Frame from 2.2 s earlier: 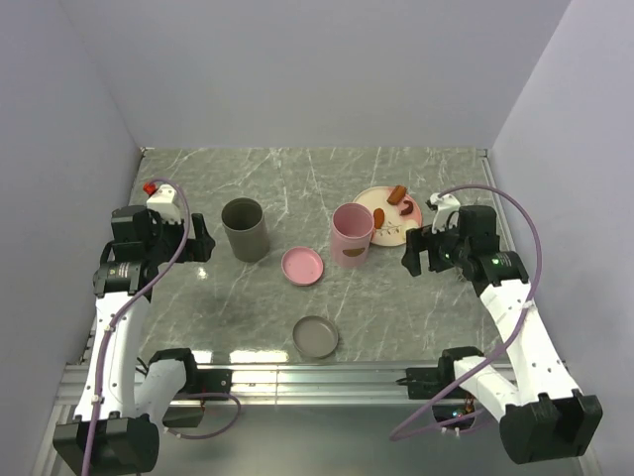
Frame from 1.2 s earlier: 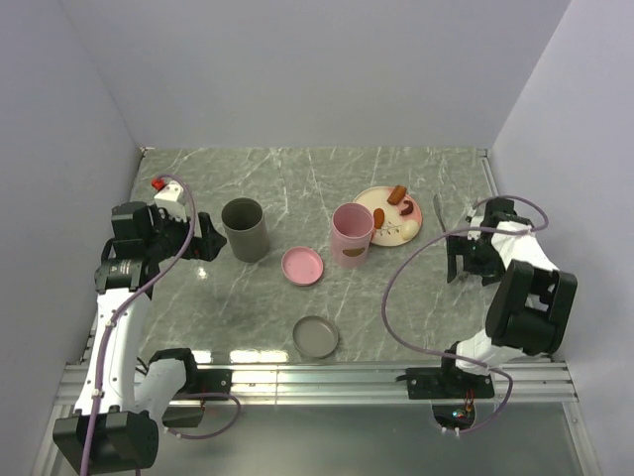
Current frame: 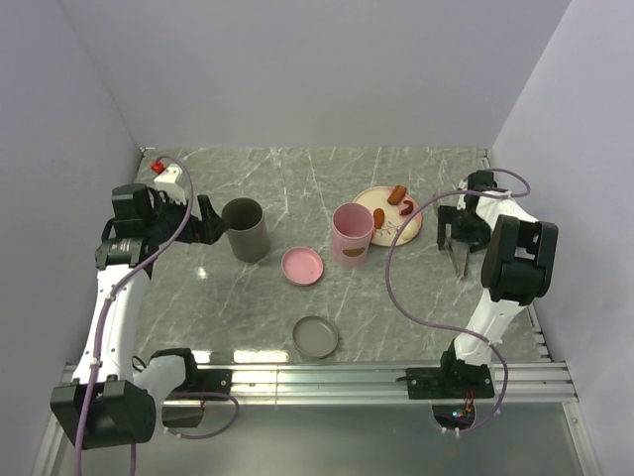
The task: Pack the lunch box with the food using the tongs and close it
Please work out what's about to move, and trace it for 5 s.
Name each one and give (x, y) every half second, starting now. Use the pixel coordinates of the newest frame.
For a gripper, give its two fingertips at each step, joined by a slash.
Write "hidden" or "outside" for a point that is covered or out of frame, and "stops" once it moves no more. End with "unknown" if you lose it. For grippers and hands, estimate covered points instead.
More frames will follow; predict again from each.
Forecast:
metal tongs: (453, 234) (453, 234) (453, 234) (452, 233) (452, 229) (453, 225) (454, 220) (459, 205) (449, 199) (439, 220) (435, 232)
robot's left gripper: (198, 219)/(228, 224) (197, 217)/(227, 223) (200, 218)/(229, 223) (202, 219)/(231, 224) (203, 218)/(231, 225) (204, 219)/(232, 226) (204, 220)/(232, 227) (206, 216)/(234, 226) (209, 203)/(235, 221) stops
robot's right gripper: (441, 248)/(470, 251) (441, 242)/(470, 247) (439, 243)/(467, 248) (439, 242)/(467, 246) (440, 239)/(465, 242) (440, 238)/(465, 240) (445, 232)/(464, 234) (456, 216)/(475, 217) (444, 203)/(463, 199) (435, 232)/(455, 227) (430, 239)/(450, 235)

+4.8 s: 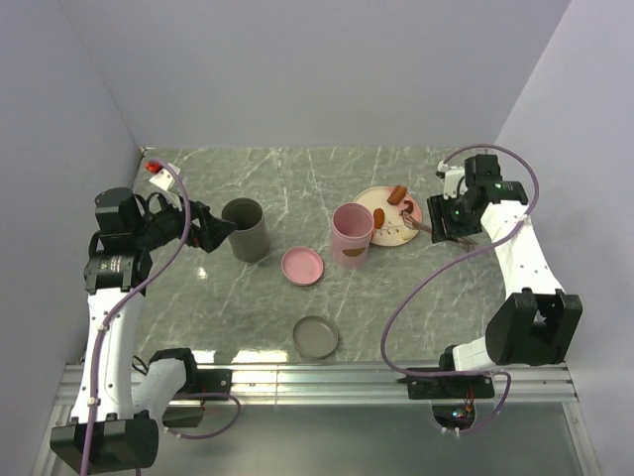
metal tongs: (438, 231) (429, 233) (424, 232) (425, 232) (430, 221) (423, 210) (398, 225) (406, 220) (432, 229) (418, 238) (403, 242)
white round food piece: (409, 229) (409, 229) (407, 227) (408, 224) (407, 206) (391, 188) (360, 208) hidden (354, 237) (354, 237) (345, 239)
robot's left gripper: (209, 208)/(235, 223) (208, 206)/(235, 221) (209, 206)/(235, 221) (209, 206)/(235, 221) (209, 207)/(236, 220) (209, 203)/(235, 215) (210, 202)/(236, 213) (210, 201)/(236, 211) stops
robot's right gripper: (433, 240)/(453, 236) (425, 243)/(443, 239) (420, 244)/(437, 240) (421, 246)/(435, 242) (432, 229)/(446, 225) (414, 219)/(427, 214) (393, 236)/(406, 228) (390, 235)/(407, 225) (429, 240)/(446, 235) (413, 248)/(429, 242) (397, 253)/(412, 246)

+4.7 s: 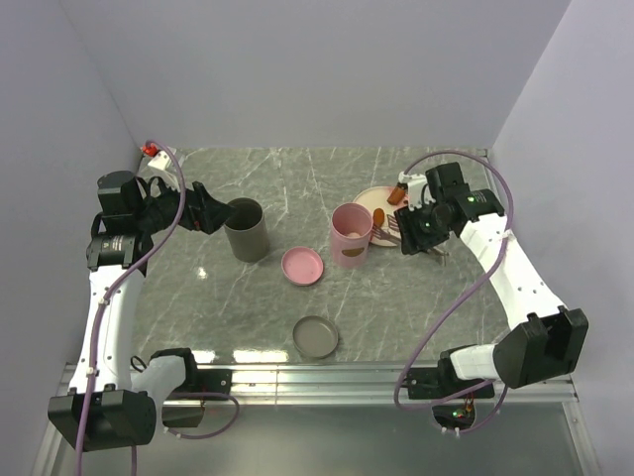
metal tongs: (408, 240) (398, 244) (399, 237) (398, 233) (393, 236) (390, 239) (391, 239) (399, 237) (411, 228) (420, 222) (410, 229)
white round food piece: (354, 237) (338, 240) (337, 240) stops
red-orange shrimp: hidden (368, 231) (368, 231) (368, 231) (368, 231) (368, 230) (368, 230) (368, 227) (375, 212) (377, 198) (356, 203)
tall pink container: (352, 235) (340, 238) stops
robot's right gripper: (403, 251)/(419, 244) (392, 256)/(407, 249) (401, 243)/(414, 240) (392, 245)/(405, 243) (389, 246)/(402, 244) (388, 251)/(400, 249) (390, 250)/(399, 249) (397, 247)/(404, 247) (409, 242)/(415, 242) (418, 227)/(424, 226) (407, 237)/(412, 235)

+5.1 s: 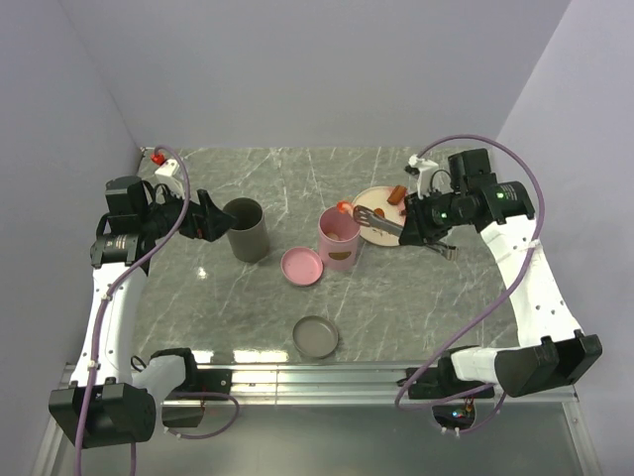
metal tongs: (403, 233) (397, 235) (394, 235) (397, 227) (406, 212) (407, 216) (398, 222) (393, 225) (396, 224) (412, 202) (380, 162)
red-orange shrimp: (348, 208) (341, 216) (339, 217) (341, 230) (340, 238) stops
orange-brown oval food piece: (378, 218) (378, 218) (378, 218) (378, 218) (378, 218) (378, 218) (378, 218) (378, 218) (380, 217) (392, 188) (349, 141)
robot's left gripper: (212, 212)/(237, 219) (213, 213)/(237, 220) (213, 214)/(238, 221) (214, 214)/(238, 221) (212, 212)/(237, 217) (204, 207)/(231, 209) (201, 210)/(229, 211) (201, 210)/(229, 211) (201, 210)/(229, 211) (201, 209)/(229, 211) (199, 202)/(225, 201)
robot's right gripper: (400, 241)/(405, 238) (394, 245)/(399, 242) (391, 245)/(396, 242) (389, 242)/(398, 237) (405, 215)/(417, 213) (403, 224)/(417, 223) (392, 233)/(407, 230) (390, 235)/(404, 232) (392, 234)/(402, 232) (412, 215)/(421, 213) (375, 169)/(383, 165)

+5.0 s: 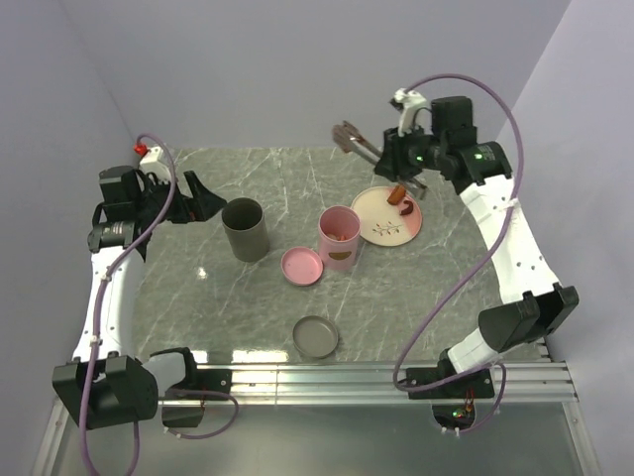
metal tongs: (377, 160) (337, 176) (305, 193) (273, 210) (329, 176) (422, 181) (422, 195) (416, 199) (410, 198) (407, 196) (406, 194)
orange-brown oval food piece: (346, 138) (304, 167) (274, 196) (244, 226) hidden hidden hidden hidden hidden hidden hidden
brown sausage piece: (397, 194) (397, 194) (397, 194) (397, 194) (397, 194) (397, 194) (396, 194) (395, 194) (387, 194) (380, 193) (381, 194)
robot's left gripper: (199, 202)/(225, 201) (181, 193)/(204, 185) stops
robot's right gripper: (375, 169)/(383, 165) (296, 198)/(302, 192) (274, 223)/(279, 217) (274, 223)/(284, 212) (307, 195)/(319, 186) (415, 189)/(429, 188) (416, 206)/(428, 207) (412, 209)/(423, 210) (404, 205)/(415, 207) stops

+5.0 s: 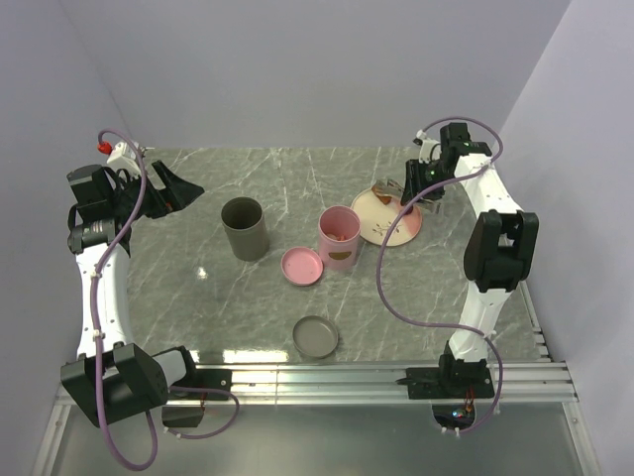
metal tongs: (406, 194) (403, 191) (402, 194) (402, 197) (402, 201) (407, 196) (392, 174) (323, 186) (282, 203) (278, 211) (282, 204)
brown sausage piece: (381, 194) (381, 194) (381, 194) (381, 194) (383, 191) (383, 188) (361, 163) (280, 174) (238, 195) (240, 208) hidden
robot's right gripper: (402, 204)/(413, 203) (400, 201)/(412, 199) (400, 204)/(413, 201) (401, 206)/(413, 203) (402, 213)/(411, 209) (406, 207)/(415, 204) (389, 185)/(397, 182) (309, 189)/(315, 184) (281, 214)/(287, 208) (277, 224)/(287, 216) (292, 207)/(302, 198)

